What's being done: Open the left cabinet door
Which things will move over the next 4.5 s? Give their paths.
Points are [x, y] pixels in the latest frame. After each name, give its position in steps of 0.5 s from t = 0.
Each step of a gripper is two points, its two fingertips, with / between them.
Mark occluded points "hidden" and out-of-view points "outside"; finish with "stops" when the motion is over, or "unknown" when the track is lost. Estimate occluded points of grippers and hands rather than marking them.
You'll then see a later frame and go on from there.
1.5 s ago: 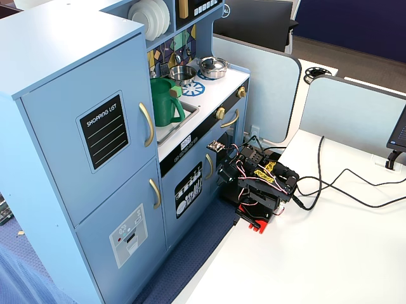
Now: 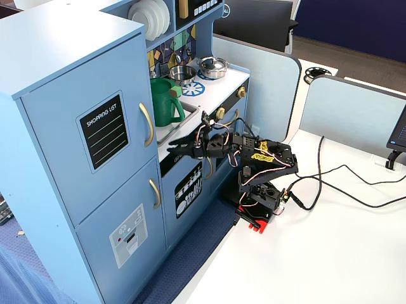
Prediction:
blue cabinet door with shopping list: [98, 127] [98, 127] [98, 127] [107, 131] [112, 135] [112, 135] [113, 136] [118, 143] [123, 153] [123, 153]
black robot gripper: [169, 144]/[167, 150] [160, 134]/[159, 142] [152, 124]/[151, 135] [154, 135]/[156, 148] [160, 143]/[164, 158] [176, 121]/[177, 134] [177, 116]/[177, 128] [176, 132]/[177, 146] [183, 148]/[184, 159] [186, 150]/[186, 156]

